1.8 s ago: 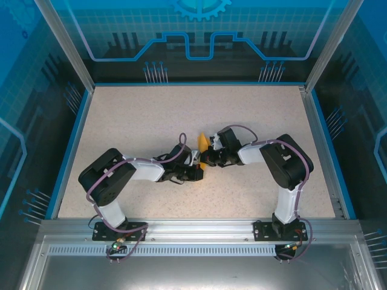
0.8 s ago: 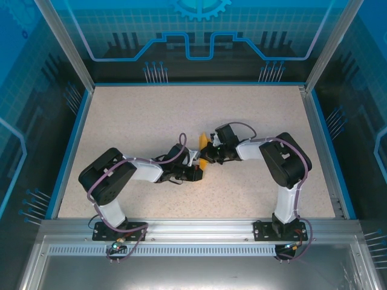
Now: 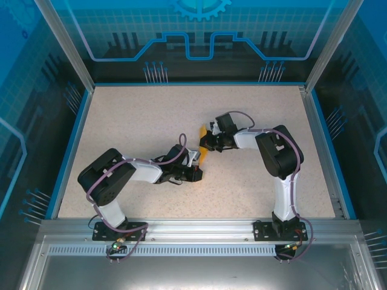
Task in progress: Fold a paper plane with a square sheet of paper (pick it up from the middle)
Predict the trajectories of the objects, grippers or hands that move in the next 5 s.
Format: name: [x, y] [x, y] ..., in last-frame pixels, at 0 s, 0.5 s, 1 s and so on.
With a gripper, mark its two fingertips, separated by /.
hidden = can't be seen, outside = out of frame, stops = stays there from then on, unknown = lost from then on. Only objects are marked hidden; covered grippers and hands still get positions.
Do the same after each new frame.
orange paper plane: [204, 144] [204, 150] [203, 159] stops
robot's left gripper: [202, 177]/[202, 177] [198, 166]/[198, 166] [201, 170]/[201, 170] [201, 174]/[201, 174] stops
robot's right gripper: [200, 146]/[200, 146] [201, 152]/[201, 152] [199, 162]/[199, 162] [199, 163]/[199, 163] [199, 150]/[199, 150] [201, 152]/[202, 152] [200, 164]/[200, 164] [198, 159]/[198, 159] [196, 156]/[196, 156] [195, 148]/[195, 148] [201, 133]/[201, 133]

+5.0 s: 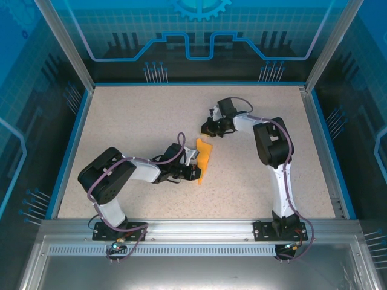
robot's left gripper: [200, 176]/[200, 176] [200, 175]/[200, 175] [194, 179]/[196, 179] [189, 174]/[197, 175] [192, 172]/[201, 175] [189, 171]/[194, 173] [195, 173]/[195, 173] [194, 168]/[194, 168] [194, 164]/[194, 164] stops
robot's right gripper: [201, 133]/[201, 133] [208, 137]/[208, 137] [201, 156]/[201, 156] [210, 154]/[215, 156] [223, 154]/[229, 158] [226, 156]/[232, 160] [220, 159]/[226, 163] [207, 163]/[213, 167] [201, 160]/[208, 166] [198, 157]/[204, 165] [197, 161]/[201, 166]

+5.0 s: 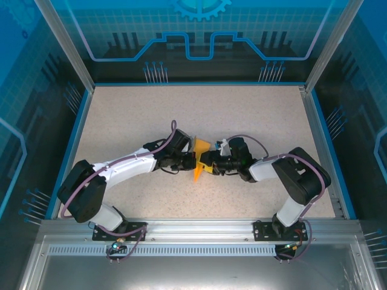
orange paper plane: [201, 155] [199, 156] [197, 156] [200, 160] [203, 163] [206, 166] stops
robot's left gripper: [194, 165]/[194, 165] [194, 165]/[194, 165] [191, 166]/[191, 166] [189, 164]/[191, 164] [183, 162]/[190, 161] [177, 164]/[188, 161] [178, 167]/[188, 165] [178, 170]/[188, 168] [178, 171]/[188, 169] [178, 166]/[189, 164] [155, 142]/[176, 143]
robot's right gripper: [197, 161]/[201, 166] [198, 164]/[200, 166] [195, 166]/[196, 167] [195, 164]/[195, 164] [209, 168]/[209, 168] [212, 174]/[214, 173] [209, 174]/[213, 173] [208, 175]/[211, 174] [209, 175]/[210, 174] [203, 171]/[209, 168] [217, 154]/[231, 148]

